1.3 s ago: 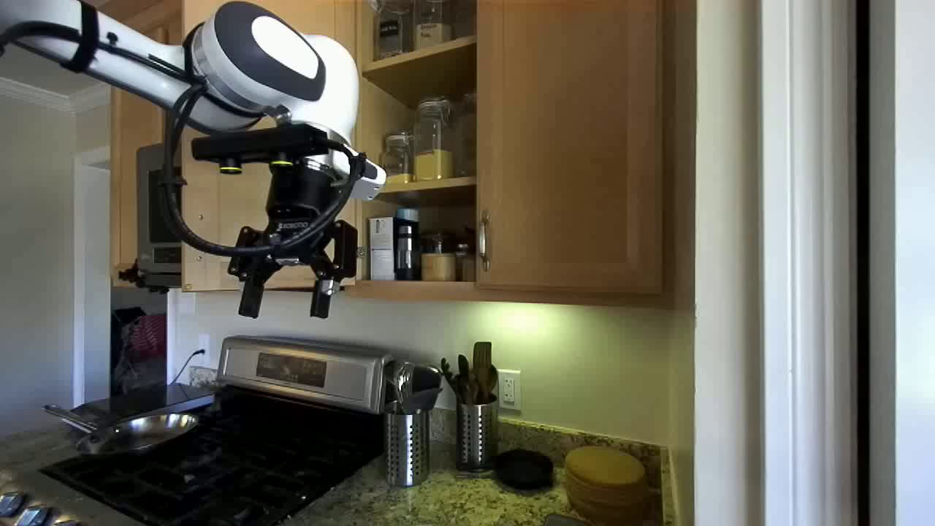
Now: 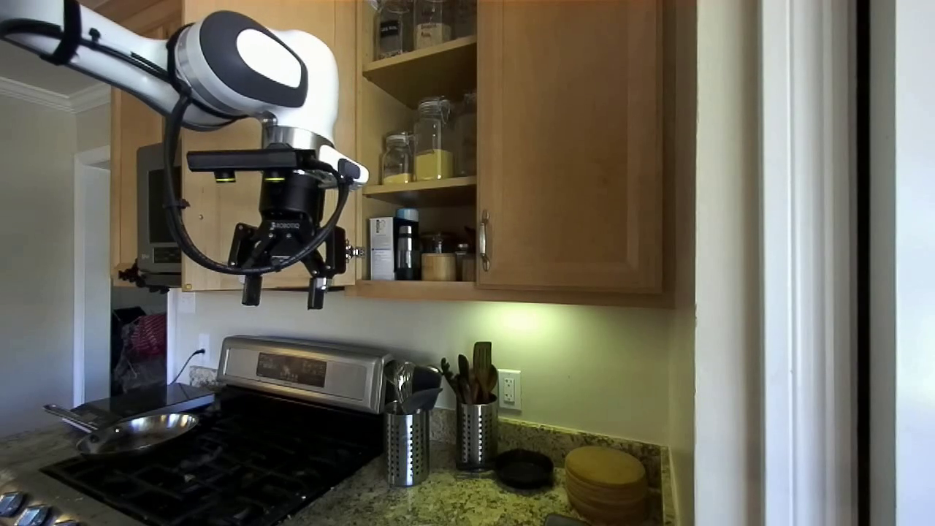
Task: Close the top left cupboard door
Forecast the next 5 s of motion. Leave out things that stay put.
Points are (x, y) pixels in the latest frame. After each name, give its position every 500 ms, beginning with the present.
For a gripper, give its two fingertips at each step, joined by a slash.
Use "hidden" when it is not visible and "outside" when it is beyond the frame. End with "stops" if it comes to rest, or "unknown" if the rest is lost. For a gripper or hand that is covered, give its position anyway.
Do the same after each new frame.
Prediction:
gripper: (313, 309)/(254, 306) (287, 282)/(230, 278) (283, 263)/(232, 261) (284, 263)/(232, 260) (279, 243)/(234, 235) (265, 223)/(219, 214) (241, 194)/(193, 186) (212, 183)/(161, 175) (217, 185)/(169, 177) (228, 189)/(182, 182) (238, 184)/(194, 182)

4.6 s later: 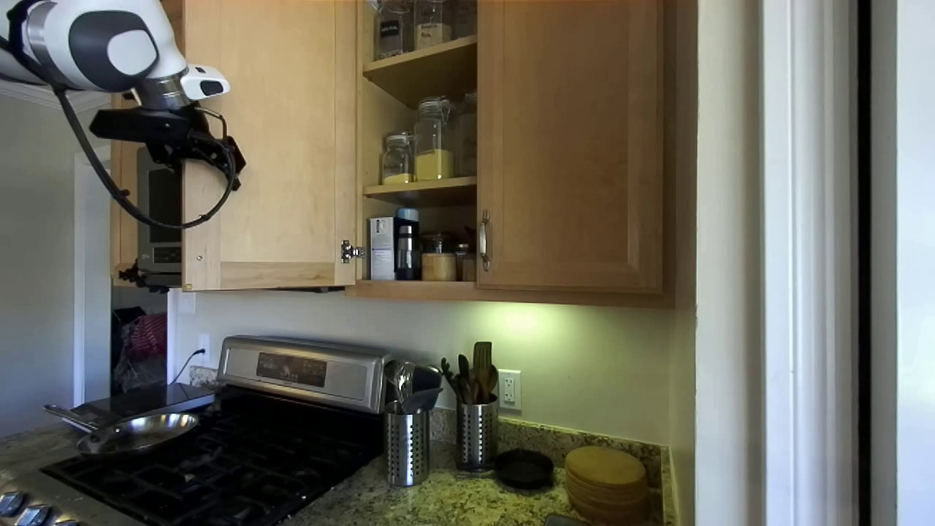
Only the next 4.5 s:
wooden cupboard door: (269, 143) (272, 143) (275, 143) (283, 145) (322, 145) (349, 144) (374, 144) (395, 143) stops
gripper: (234, 188)/(189, 182) (239, 184)/(195, 182) (247, 178)/(205, 180) (261, 175)/(221, 180) (328, 172)/(295, 184) (397, 204)/(369, 218) (372, 207)/(341, 218) (321, 251)/(286, 253) (307, 305)/(271, 304) (301, 319)/(266, 315)

